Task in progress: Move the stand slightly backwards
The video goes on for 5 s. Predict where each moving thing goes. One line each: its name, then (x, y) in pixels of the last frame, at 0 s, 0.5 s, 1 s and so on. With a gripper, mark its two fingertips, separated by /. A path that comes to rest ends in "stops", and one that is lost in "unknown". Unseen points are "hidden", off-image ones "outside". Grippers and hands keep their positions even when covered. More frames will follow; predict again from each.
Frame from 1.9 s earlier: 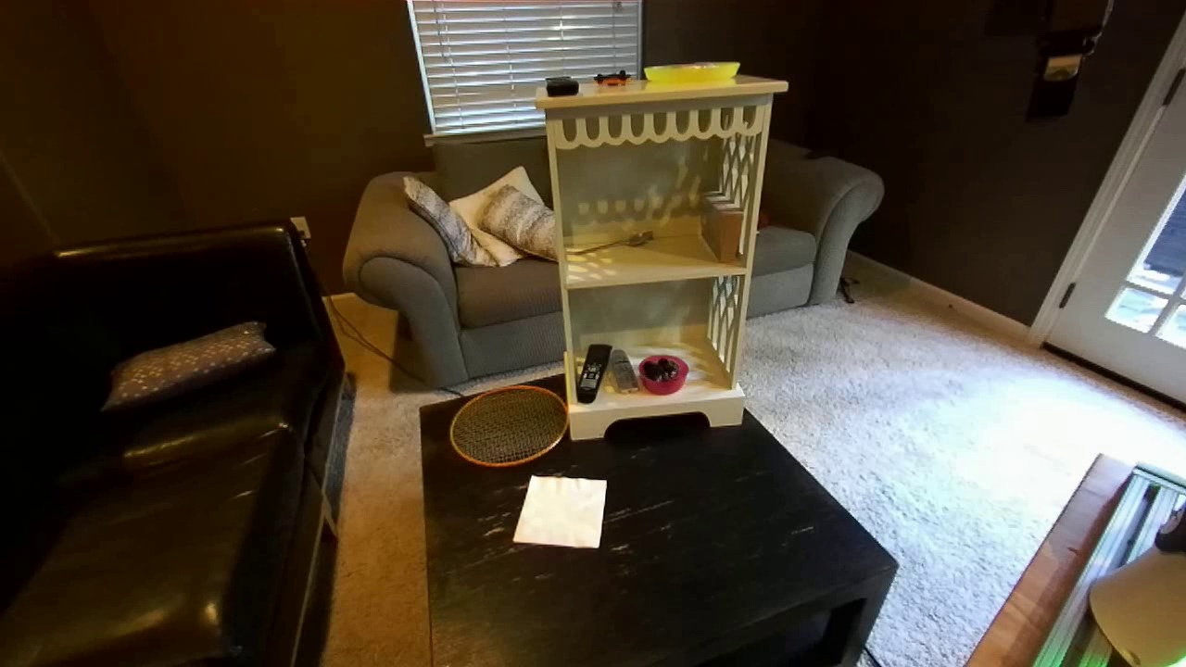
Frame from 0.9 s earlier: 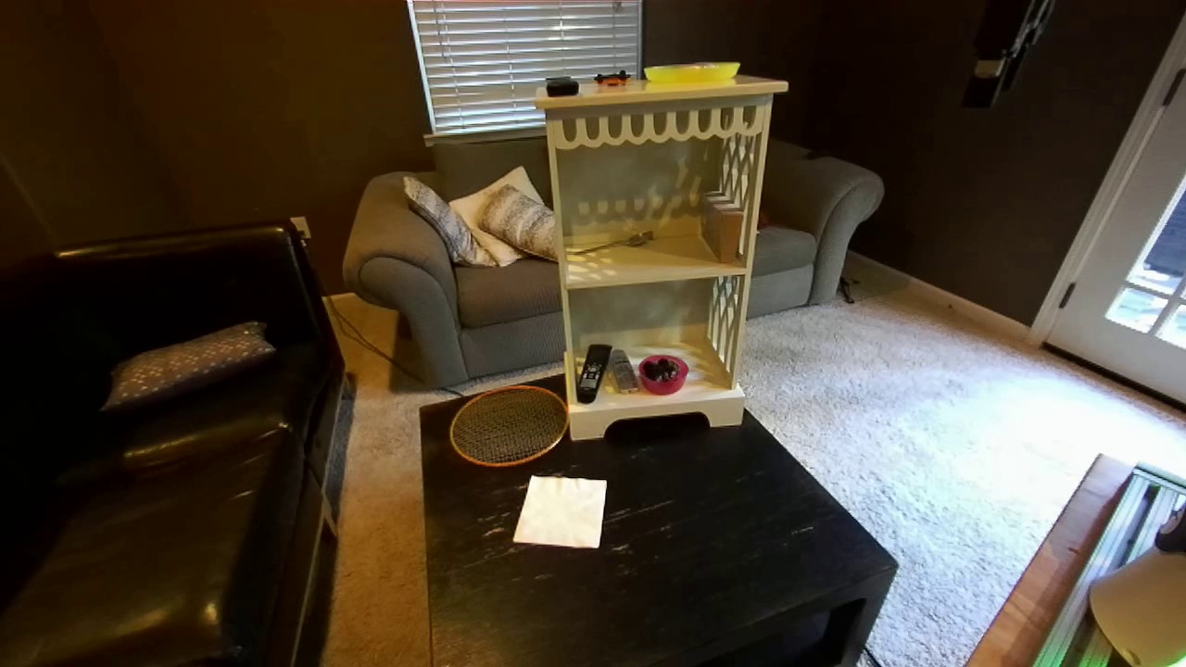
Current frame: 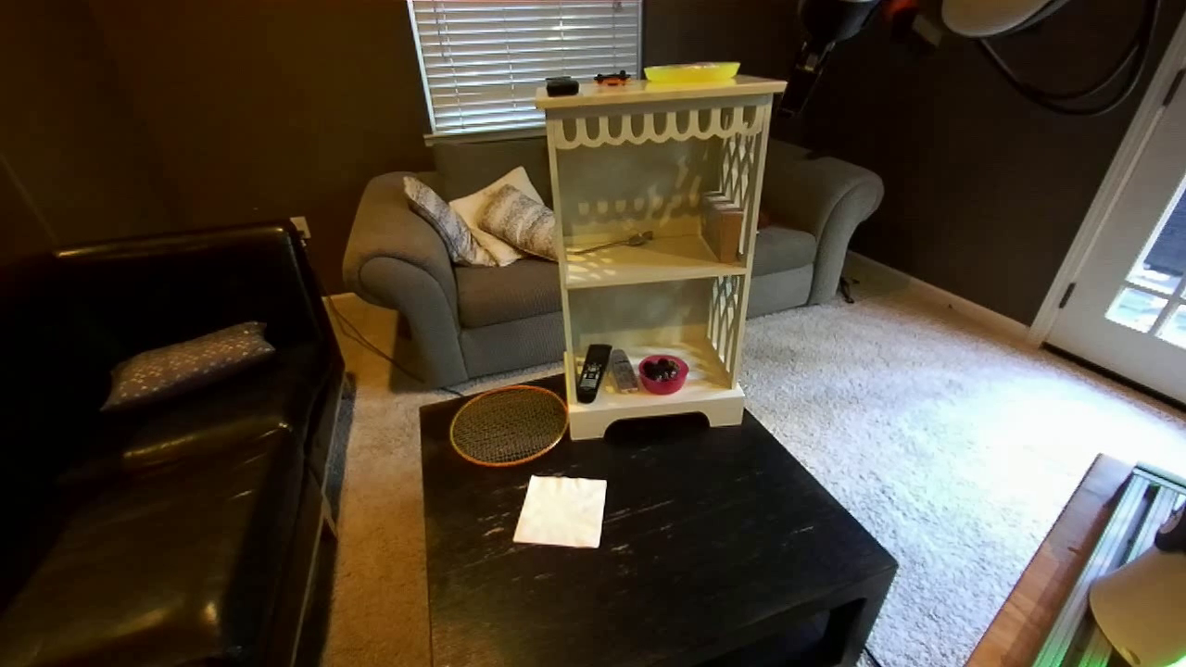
gripper: (805, 58)/(784, 111) (795, 51)/(777, 106) (795, 34)/(780, 94) outside/(746, 42) (717, 32)/(710, 97) (715, 39)/(709, 104) (714, 47)/(706, 109) (703, 56)/(696, 104) (690, 81)/(687, 97) (686, 75)/(682, 96) (686, 65)/(679, 98)

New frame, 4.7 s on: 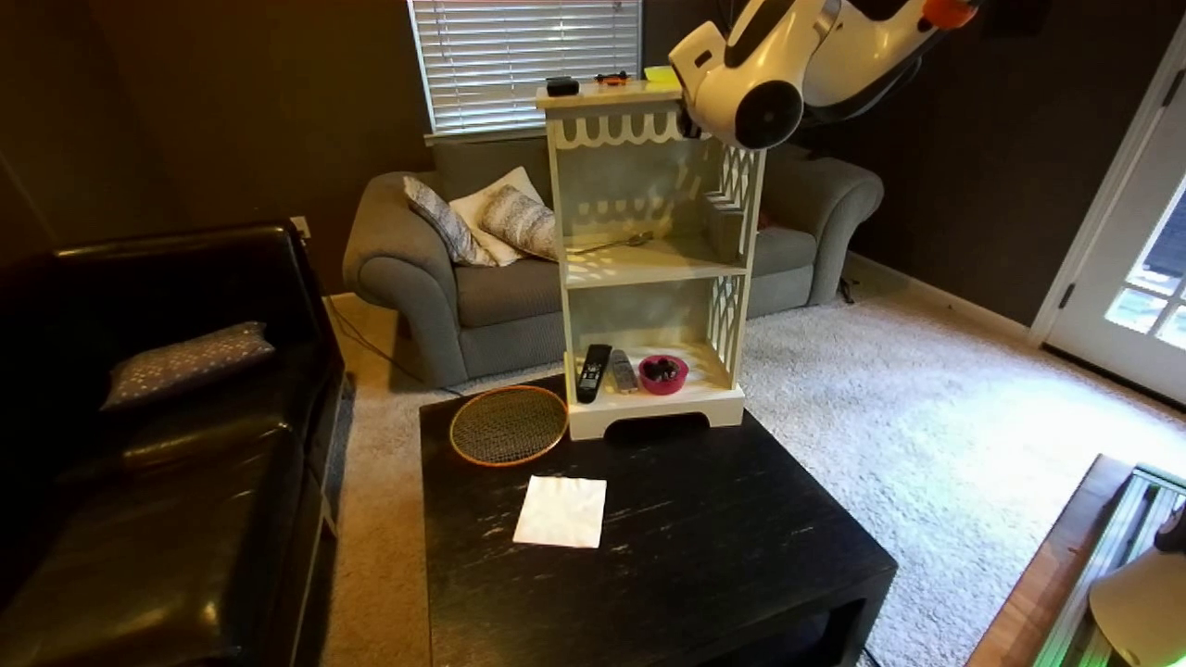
pink bowl with dark pieces: (662, 374) (662, 374) (662, 374) (662, 374) (663, 376) (664, 380) (664, 386) (661, 396) stops
small brown box of books: (723, 228) (723, 228) (723, 228) (723, 228) (725, 230) (728, 233) (732, 238) (736, 247) stops
gripper: (687, 65)/(681, 96) (684, 76)/(679, 98) (683, 83)/(680, 97) (683, 83)/(680, 97) (684, 83)/(681, 97) (686, 84)/(683, 98) (685, 85)/(682, 100) (674, 89)/(672, 104) (669, 78)/(664, 106) (676, 2)/(652, 63) outside/(618, 63)

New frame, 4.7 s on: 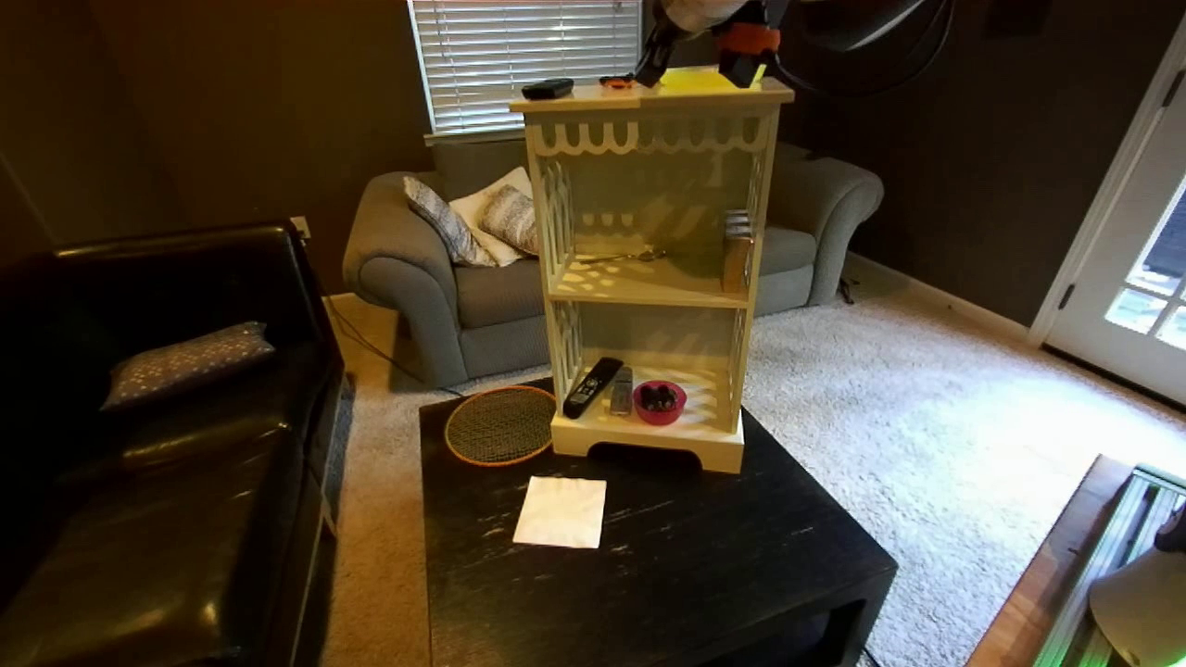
gripper: outside/(641, 65) outside/(591, 50) outside/(577, 73) (589, 2)/(582, 76) (580, 46)/(573, 115) (585, 85)/(574, 144) (590, 84)/(580, 127) (583, 79)/(575, 109) (569, 88)/(563, 109) (567, 91)/(563, 108) (533, 89)/(531, 106)

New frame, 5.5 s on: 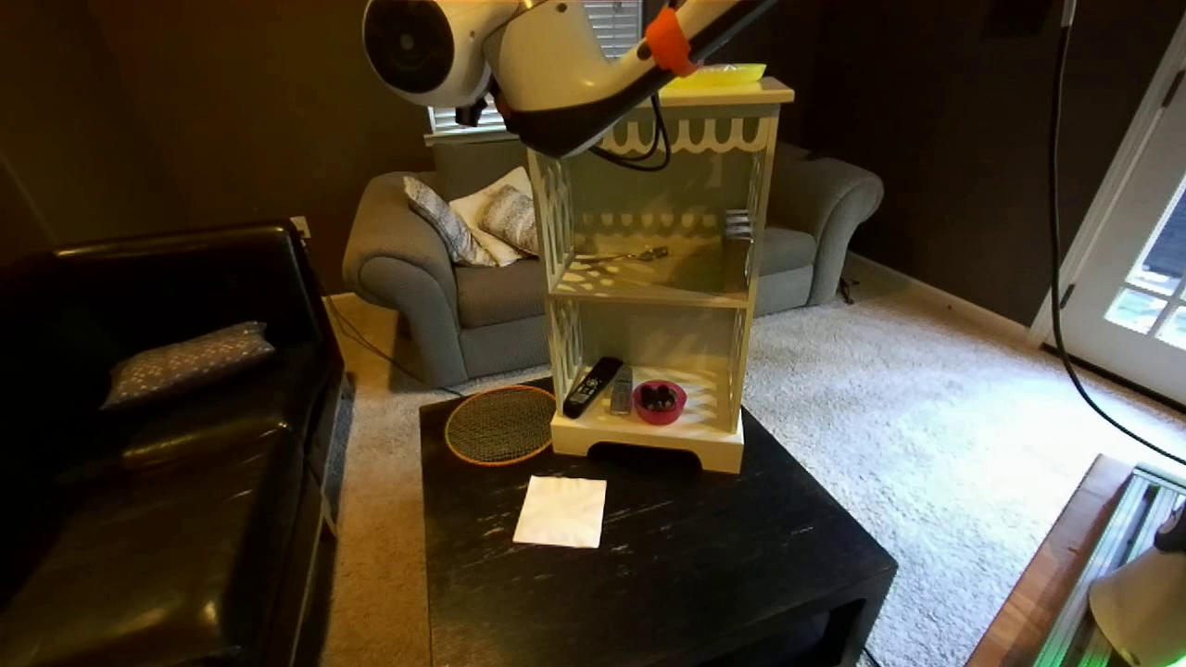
gripper: (482, 58)/(480, 77) (499, 89)/(498, 107) (538, 120)/(538, 121) (557, 109)/(557, 128) (562, 95)/(561, 121) (572, 84)/(572, 106) (570, 86)/(569, 105) (560, 91)/(561, 105) (559, 92)/(559, 105) stops

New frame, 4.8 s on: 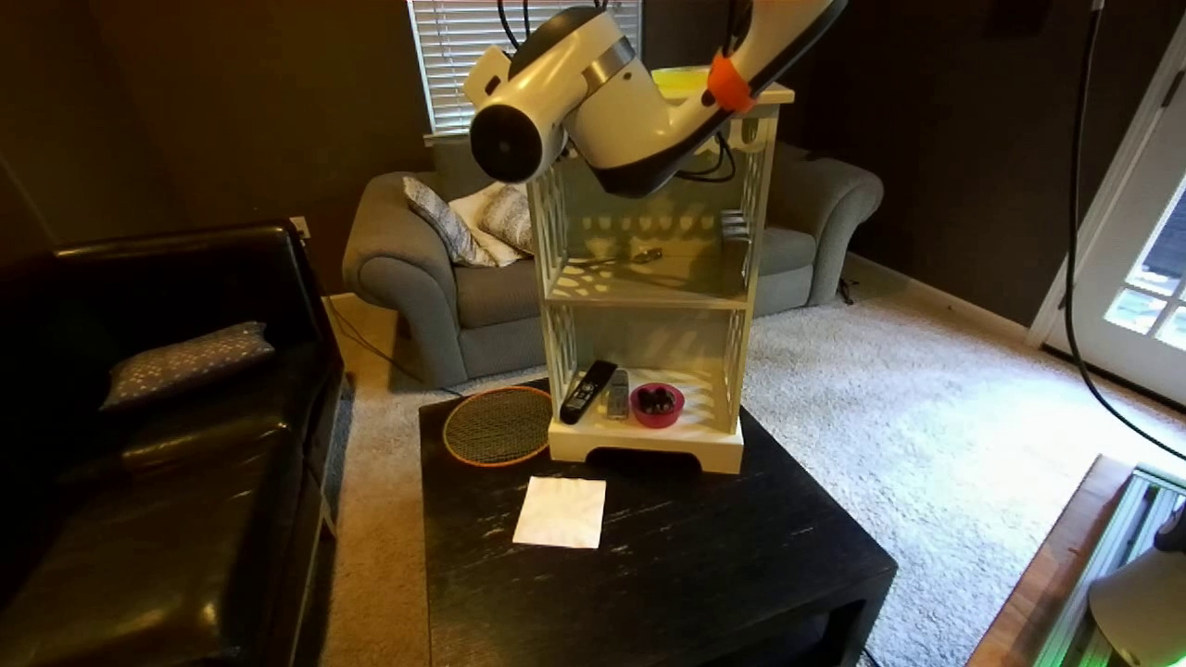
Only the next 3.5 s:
orange badminton racket: (500, 426) (493, 431) (485, 440) (479, 446) (474, 454) stops
white paper napkin: (561, 511) (561, 511) (566, 524) (573, 535) (580, 547) (583, 550) stops
black remote control: (587, 391) (579, 403) (572, 412) (570, 419) (569, 428) stops
grey remote control: (617, 393) (610, 401) (606, 410) (604, 415) (602, 423) stops
yellow plate: (704, 78) (690, 80) hidden hidden hidden hidden hidden (667, 83)
thin metal utensil: (619, 259) (605, 265) (596, 269) (590, 273) (586, 278) stops
gripper: (553, 94)/(554, 107) (547, 98)/(548, 111) (545, 101)/(546, 115) (544, 103)/(546, 117) (547, 106)/(548, 121) (549, 108)/(551, 124) (497, 53)/(502, 109) (524, 67)/(530, 141)

